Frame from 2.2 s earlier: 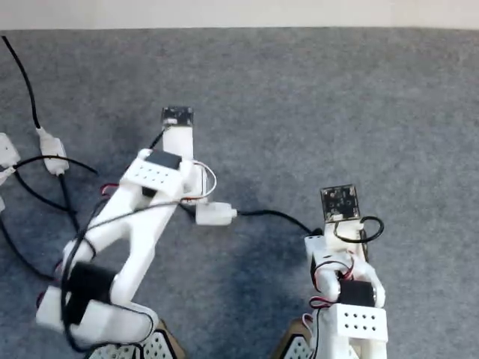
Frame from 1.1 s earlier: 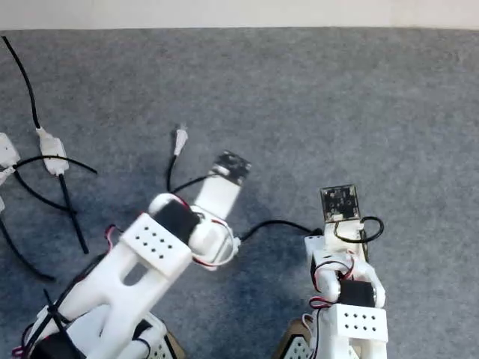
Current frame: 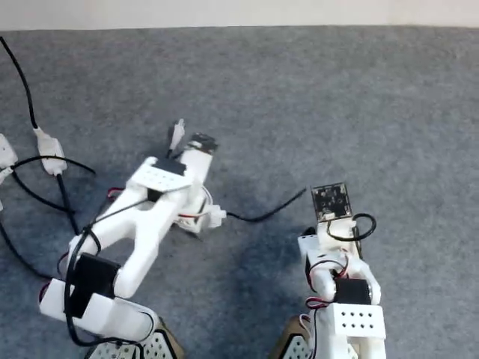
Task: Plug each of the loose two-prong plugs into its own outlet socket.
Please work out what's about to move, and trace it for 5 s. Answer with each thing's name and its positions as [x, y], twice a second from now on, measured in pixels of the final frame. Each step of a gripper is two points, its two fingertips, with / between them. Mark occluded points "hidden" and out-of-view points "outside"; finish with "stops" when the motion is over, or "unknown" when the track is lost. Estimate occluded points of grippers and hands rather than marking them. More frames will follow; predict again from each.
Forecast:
white outlet socket with black cord: [205, 215] [203, 213] [202, 211] [202, 211] [195, 203] [178, 221] [186, 238] [200, 250] [194, 243] [170, 227] [169, 237]
white two-prong plug with black cord: [177, 136] hidden hidden [177, 136] hidden hidden hidden [163, 137] [161, 136] [157, 135] [156, 135]
left gripper: [178, 217]/[201, 236] [177, 193]/[212, 209] [182, 182]/[216, 204] [194, 191]/[208, 230] [188, 189]/[199, 217] [167, 200]/[189, 209] [171, 221]/[194, 218] [181, 243]/[203, 229] [175, 246]/[192, 225] [152, 235]/[164, 212] [150, 243]/[165, 222]

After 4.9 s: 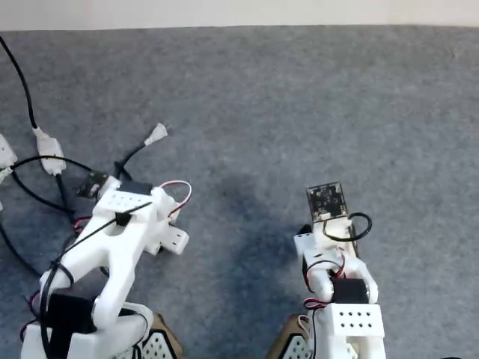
white outlet socket with black cord: [169, 236] [173, 254] [176, 255] [177, 252] [178, 249] stops
left gripper: [150, 242]/[165, 221] [157, 261]/[174, 239] [160, 264]/[178, 241] [160, 258]/[180, 234] [158, 252]/[183, 226] [147, 236]/[177, 212] [121, 205]/[157, 189] [94, 174]/[138, 166] [104, 138]/[133, 138] [136, 144]/[166, 146] [136, 139]/[158, 140]

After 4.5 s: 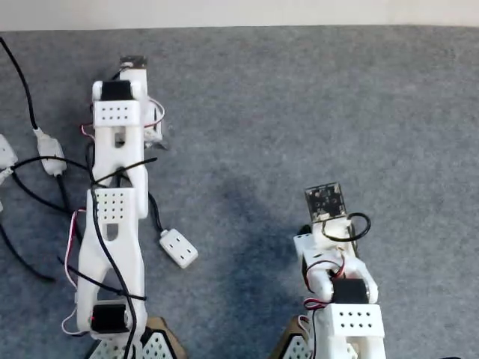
left gripper: [136, 144]/[166, 146] [136, 139]/[158, 140] [135, 135]/[150, 135] [156, 140]/[167, 141] [208, 162]/[218, 165] [260, 184]/[269, 188] [182, 190]/[198, 190] [105, 196]/[127, 191] [93, 239]/[104, 231] [96, 244]/[105, 236] [96, 244]/[105, 237]
right gripper: [323, 234]/[332, 233] [323, 234]/[332, 233] [323, 234]/[332, 233] [324, 234]/[333, 233] [329, 234]/[338, 233] [333, 233]/[342, 233] [299, 214]/[317, 214] [266, 195]/[291, 195] [242, 199]/[272, 199] [255, 196]/[270, 196] [262, 190]/[273, 191]

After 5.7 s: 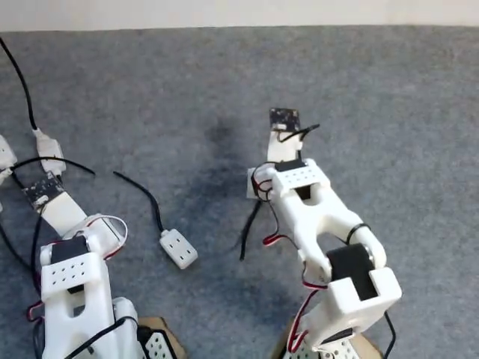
left gripper: [97, 245]/[106, 238] [99, 247]/[108, 239] [100, 247]/[109, 239] [101, 247]/[110, 239] [102, 247]/[111, 239] [98, 232]/[119, 225] [113, 218]/[167, 208] [125, 238]/[183, 221] [130, 245]/[186, 223] [132, 245]/[190, 219] [133, 245]/[195, 215]
right gripper: [268, 183]/[279, 184] [270, 191]/[281, 191] [255, 206]/[265, 203] [240, 221]/[249, 215] [231, 228]/[239, 220] [231, 215]/[239, 208] [219, 251]/[226, 243] [217, 263]/[224, 254] [217, 255]/[224, 246] [214, 242]/[221, 234] [211, 230]/[219, 221]

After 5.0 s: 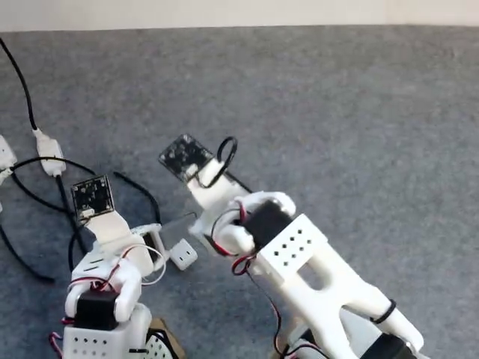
white outlet socket with black cord: [178, 247] [178, 247] [178, 247] [176, 246] [173, 245] [172, 245] [171, 245] [171, 245] hidden hidden [182, 234]
left gripper: [133, 245]/[195, 215] [94, 227]/[145, 192] [55, 209]/[96, 169] outside outside outside outside outside outside outside outside
right gripper: [211, 230]/[219, 221] [213, 232]/[220, 224] [215, 234]/[222, 226] [197, 237]/[205, 229] [180, 240]/[187, 231] [177, 237]/[184, 228] [177, 242]/[183, 233] [177, 242]/[183, 233] [177, 249]/[184, 239] [179, 257]/[185, 248] [224, 234]/[231, 225]

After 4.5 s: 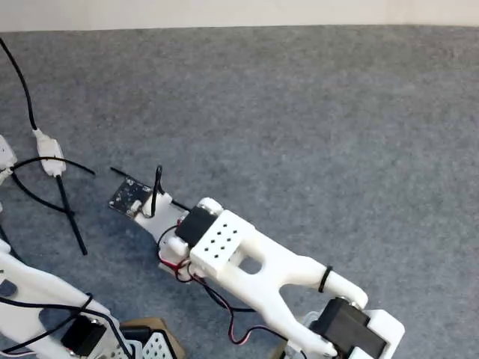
white outlet socket with black cord: hidden [182, 234] [173, 242] [170, 245] stops
left gripper: outside outside outside outside outside outside outside outside [121, 236]/[172, 200] [124, 238]/[178, 206] [129, 242]/[187, 215]
right gripper: [179, 257]/[185, 248] [224, 234]/[231, 225] [240, 243]/[247, 234] [247, 248]/[254, 239] [245, 244]/[251, 235] [238, 239]/[245, 230] [229, 241]/[236, 232] [215, 245]/[222, 236] [201, 250]/[208, 241] [202, 250]/[209, 241] [214, 246]/[221, 237]

